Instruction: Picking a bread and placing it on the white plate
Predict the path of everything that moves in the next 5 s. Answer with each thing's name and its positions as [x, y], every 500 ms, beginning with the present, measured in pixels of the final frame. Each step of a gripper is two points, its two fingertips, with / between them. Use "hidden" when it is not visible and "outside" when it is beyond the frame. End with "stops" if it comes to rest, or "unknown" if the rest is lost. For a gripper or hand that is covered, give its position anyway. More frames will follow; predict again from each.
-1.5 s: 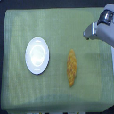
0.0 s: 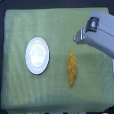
golden oblong bread: [72, 68] [72, 68] [72, 68] [72, 68] [72, 68] [71, 68] [70, 67] [69, 67] [69, 67] [69, 65] [68, 61]
robot gripper: [78, 44]/[92, 45] [73, 50]/[86, 52] [68, 57]/[81, 58] [68, 59]/[81, 60] [68, 60]/[80, 61] [67, 59]/[79, 61] [66, 59]/[77, 60] [66, 58]/[74, 60] [66, 58]/[73, 59] [67, 56]/[73, 57] [66, 52]/[72, 53]

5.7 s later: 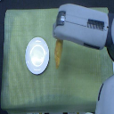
golden oblong bread: [59, 48] [45, 46] [35, 49] [35, 53] [35, 56] [36, 57] [33, 56] [31, 56] stops
robot gripper: [57, 38]/[63, 39] [43, 37]/[48, 38] [33, 39]/[39, 40] [32, 43]/[38, 44] [32, 47]/[38, 47] [31, 48]/[39, 48] [29, 48]/[40, 48] [28, 47]/[41, 48] [28, 44]/[42, 45] [29, 40]/[45, 40] [37, 38]/[53, 39]

